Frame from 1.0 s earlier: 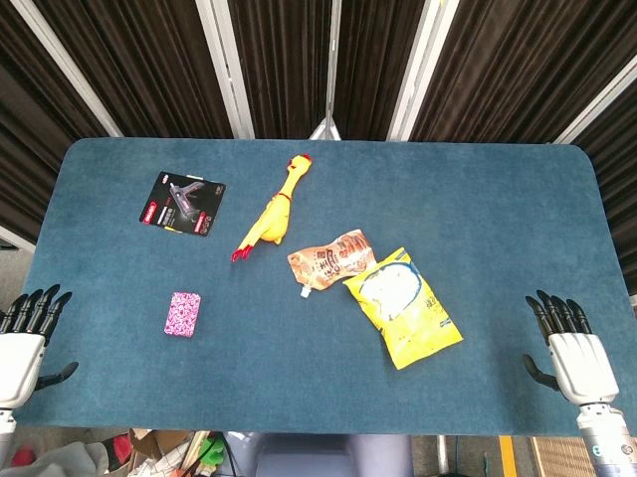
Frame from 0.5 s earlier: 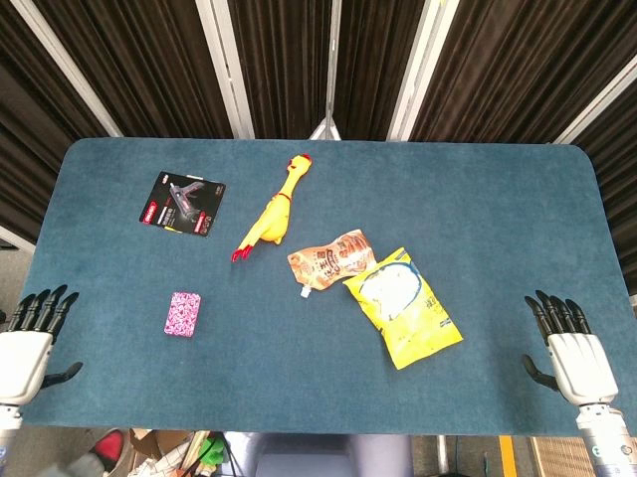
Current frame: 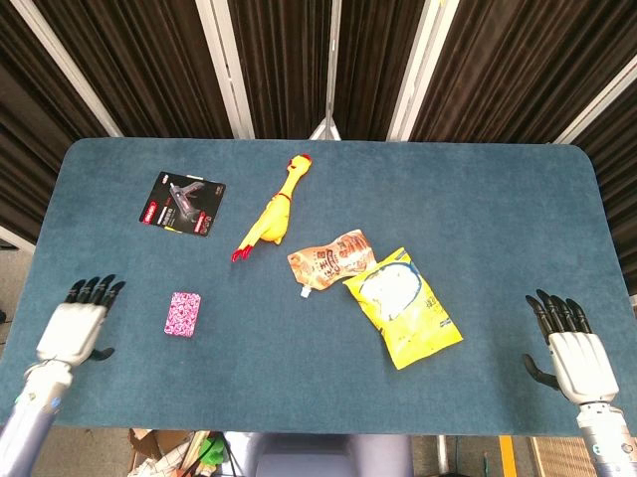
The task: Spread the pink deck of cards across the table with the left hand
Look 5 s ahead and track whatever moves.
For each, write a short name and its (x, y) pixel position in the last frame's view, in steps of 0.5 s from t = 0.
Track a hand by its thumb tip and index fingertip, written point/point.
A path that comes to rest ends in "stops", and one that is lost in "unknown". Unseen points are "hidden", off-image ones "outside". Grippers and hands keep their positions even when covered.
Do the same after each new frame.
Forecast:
pink deck of cards: (182, 314) (183, 314) (184, 313) (190, 311) (204, 312) (209, 315) (209, 316) (209, 316) (211, 315) (222, 316) (237, 317)
left hand: (113, 350)/(124, 282) (149, 342)/(162, 284) (166, 339)/(181, 287) (183, 335)/(200, 285) (204, 338)/(224, 286) (224, 342)/(244, 294) (222, 346)/(241, 296) (212, 342)/(231, 288) (221, 341)/(240, 290) (240, 344)/(262, 294) (272, 349)/(295, 300)

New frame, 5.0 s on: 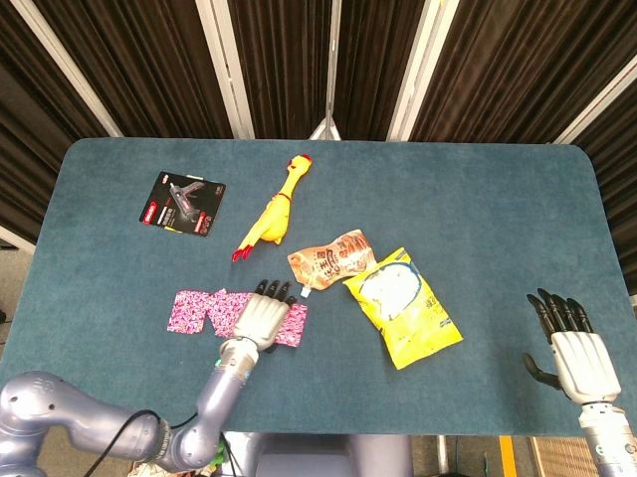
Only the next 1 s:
left hand: (272, 349)/(295, 300) (278, 353)/(303, 296) (262, 346)/(288, 284)

